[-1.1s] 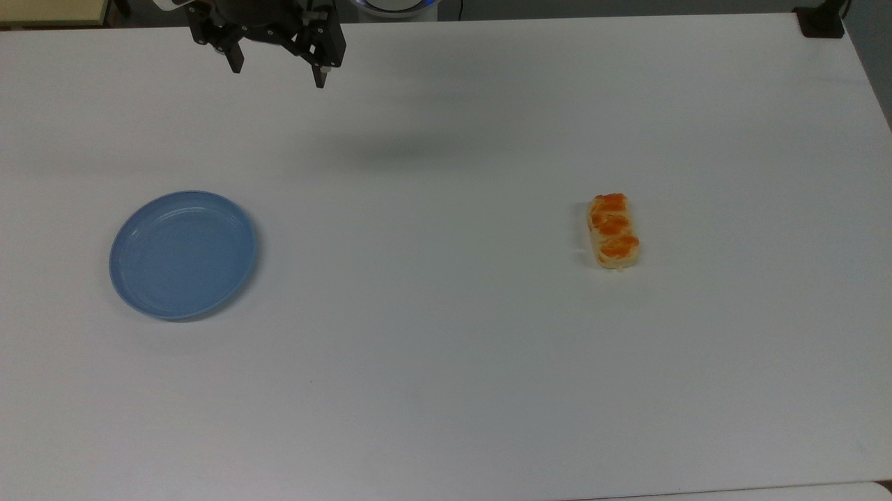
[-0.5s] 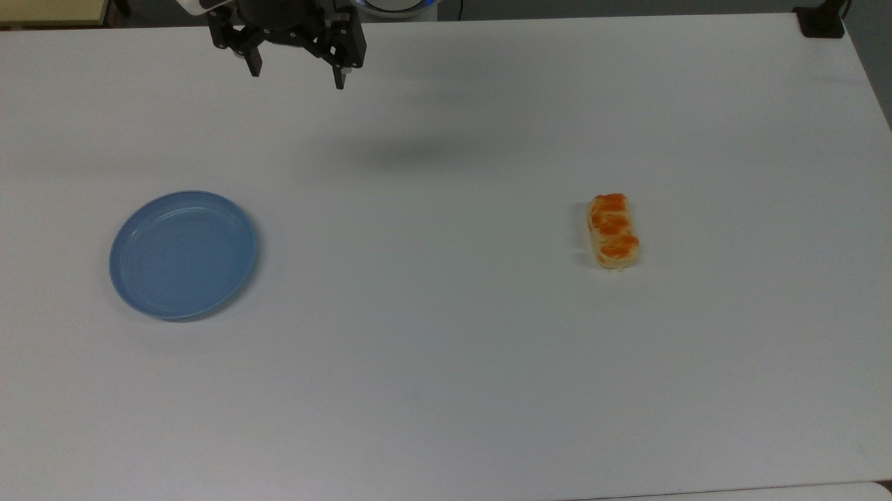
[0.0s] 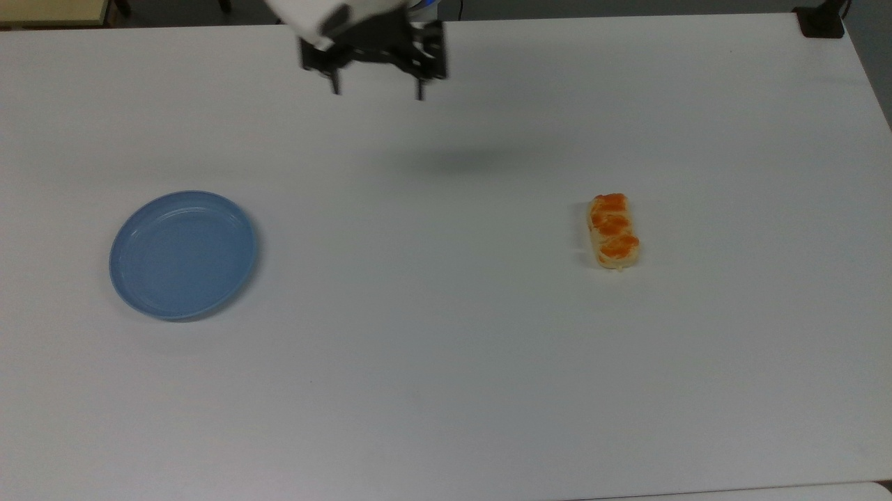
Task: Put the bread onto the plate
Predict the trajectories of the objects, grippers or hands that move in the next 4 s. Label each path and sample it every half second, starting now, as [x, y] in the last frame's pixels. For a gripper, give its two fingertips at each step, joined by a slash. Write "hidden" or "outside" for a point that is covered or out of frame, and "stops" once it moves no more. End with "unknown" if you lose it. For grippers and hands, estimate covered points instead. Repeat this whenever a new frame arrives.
golden bread pastry: [613, 231] [613, 231] [613, 232] [618, 238] [559, 230] [432, 216] [180, 234] [173, 263] [176, 262]
gripper: [341, 89]/[418, 96] [535, 193]/[602, 196] [604, 209]/[664, 209] [604, 231]/[649, 231] [602, 204]/[629, 203] [410, 201]/[443, 202] [163, 213]/[199, 220] [154, 244]/[193, 252] [129, 173]/[199, 196]

